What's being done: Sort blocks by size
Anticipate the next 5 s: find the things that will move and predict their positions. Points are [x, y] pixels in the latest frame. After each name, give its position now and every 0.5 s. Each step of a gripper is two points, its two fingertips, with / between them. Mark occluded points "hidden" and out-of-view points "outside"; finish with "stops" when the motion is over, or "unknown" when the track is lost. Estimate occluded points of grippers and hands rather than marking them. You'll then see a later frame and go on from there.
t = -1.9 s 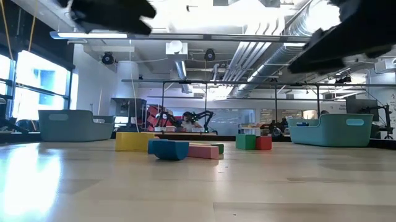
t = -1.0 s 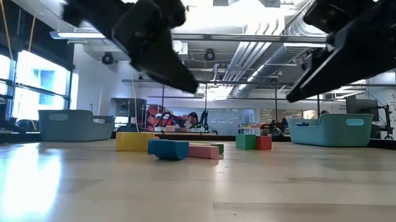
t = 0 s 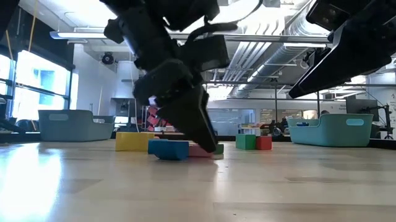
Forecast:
long red rectangular block: [191, 150] [176, 149] [180, 134] [197, 80] hidden hidden hidden hidden hidden hidden hidden
robot's left gripper: [216, 145]/[214, 150] [203, 151]/[203, 156] [210, 145]/[210, 145] [201, 71]/[200, 71] outside outside outside outside outside outside outside
robot's right gripper: [300, 91]/[290, 97] [300, 92]/[291, 97] [297, 91]/[289, 96] [295, 90]/[287, 95] [289, 84]/[283, 90] stops

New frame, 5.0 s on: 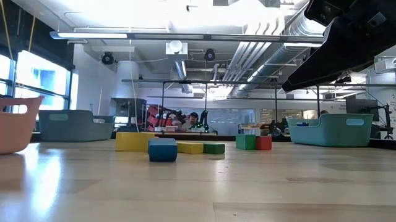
pink plastic basket: [17, 125] [11, 122] [3, 97] hidden hidden hidden hidden hidden hidden hidden hidden
green wedge block: [246, 142] [246, 142] [246, 142] [246, 142] [246, 142] [246, 142] [246, 142] [246, 142] [248, 142] [236, 121] [238, 24]
robot's left gripper: outside outside outside outside outside outside [196, 55]/[197, 55] [191, 71]/[193, 70] [185, 72]/[188, 71] [161, 87]/[164, 86] [203, 50]/[207, 46]
robot's right gripper: [288, 83]/[282, 89] [288, 84]/[283, 90] [287, 82]/[282, 88] [288, 83]/[283, 90] [288, 83]/[282, 89] [283, 80]/[278, 88] [259, 90]/[262, 94] [240, 119]/[247, 125] [232, 143]/[239, 144] [222, 131]/[224, 132] outside

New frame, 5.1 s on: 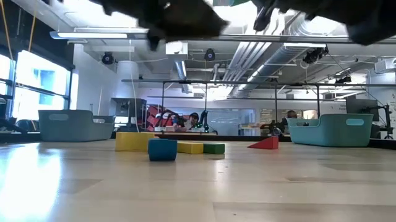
robot's left gripper: [221, 34]/[227, 27] outside outside [254, 1]/outside [121, 73]/[123, 74] [86, 100]/[88, 101] [77, 120]/[79, 121] [71, 110]/[77, 115] [124, 70]/[132, 70] [181, 42]/[187, 37] [189, 82]/[197, 81]
robot's right gripper: outside outside outside outside outside outside outside outside [278, 2]/[270, 19] [252, 42]/[255, 45] [234, 76]/[238, 80]

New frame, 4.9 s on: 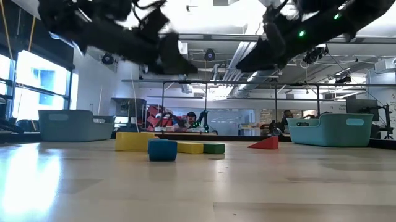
red rounded block: [156, 140] [156, 140] [156, 140] [156, 140] [156, 140] [156, 140] [156, 140] [160, 140] [198, 110] [219, 75] [221, 69]
robot's left gripper: [189, 71]/[197, 70] [160, 110]/[167, 110] [154, 107]/[146, 110] [156, 132]/[144, 134] [163, 135]/[147, 139] [164, 131]/[144, 138] [165, 145]/[146, 151] [161, 147]/[152, 150] [198, 116]/[197, 118] [222, 77]/[219, 72] [222, 77]/[219, 71]
robot's right gripper: [236, 68]/[240, 71] [231, 98]/[235, 102] [232, 38]/[231, 52] [234, 40]/[233, 52] [233, 50]/[234, 61] [234, 51]/[234, 62] [234, 52]/[234, 63] [235, 51]/[235, 62] [240, 67]/[238, 72] [231, 67]/[220, 56] [211, 85]/[203, 72]

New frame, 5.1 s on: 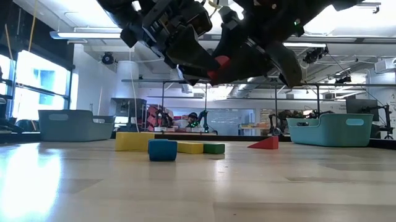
red rounded block: [221, 69] [273, 81] [306, 101] hidden hidden hidden hidden hidden hidden hidden hidden
robot's left gripper: [221, 77]/[219, 71] [216, 94]/[216, 86] [214, 98]/[215, 91] [224, 84]/[225, 80] [226, 81]/[228, 77] [227, 80]/[229, 76] [239, 60]/[244, 52] [232, 67]/[236, 64] [230, 70]/[234, 67] [147, 79]/[147, 76] [128, 126]/[132, 126]
robot's right gripper: [210, 83]/[204, 74] [261, 97]/[257, 94] [301, 109]/[303, 107] [311, 124]/[314, 123] [321, 137]/[325, 136] [315, 125]/[324, 120] [290, 108]/[297, 108] [275, 91]/[275, 96] [280, 81]/[279, 87] [296, 60]/[292, 72] [293, 77]/[292, 87]

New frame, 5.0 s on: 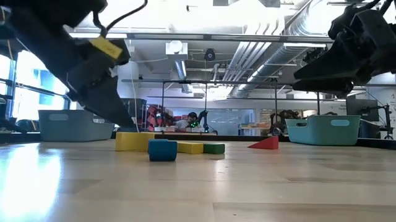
yellow arch block: [135, 142] [134, 142] [133, 141] [168, 99] [197, 63] [201, 50] [206, 44] hidden hidden hidden hidden
robot's left gripper: [128, 126]/[132, 126] [133, 135]/[136, 135] [135, 138]/[136, 138] [159, 114]/[159, 114] [199, 53]/[199, 53] [203, 42]/[203, 42] [201, 49]/[202, 47] [198, 59]/[200, 53] stops
robot's right gripper: [293, 77]/[292, 87] [292, 75]/[291, 85] [289, 76]/[289, 86] [285, 48]/[273, 57] [226, 34]/[226, 40] [208, 40]/[208, 46] [226, 43]/[226, 45] [395, 23]/[381, 34] outside outside outside

